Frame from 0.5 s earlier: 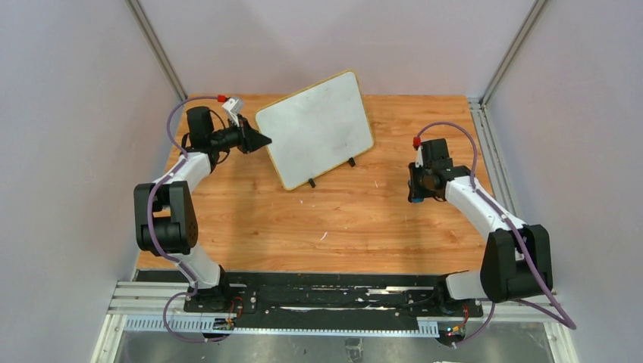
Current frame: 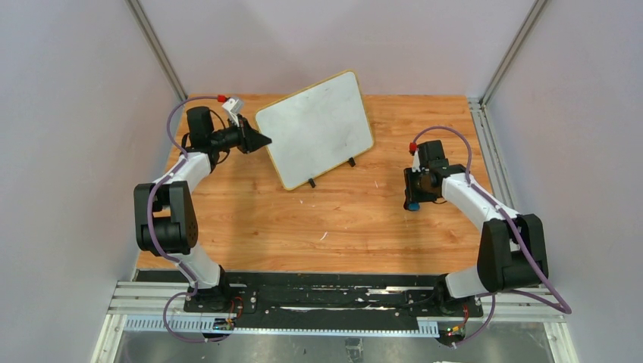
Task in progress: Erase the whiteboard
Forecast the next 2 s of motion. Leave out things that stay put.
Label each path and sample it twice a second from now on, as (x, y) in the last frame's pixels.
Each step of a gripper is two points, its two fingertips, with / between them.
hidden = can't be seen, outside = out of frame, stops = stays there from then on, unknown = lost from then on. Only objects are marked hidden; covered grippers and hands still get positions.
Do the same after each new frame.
left gripper: (271, 140)/(268, 142) (272, 145)/(267, 148) (271, 150)/(266, 153) (251, 151)/(253, 159) (226, 150)/(237, 166)

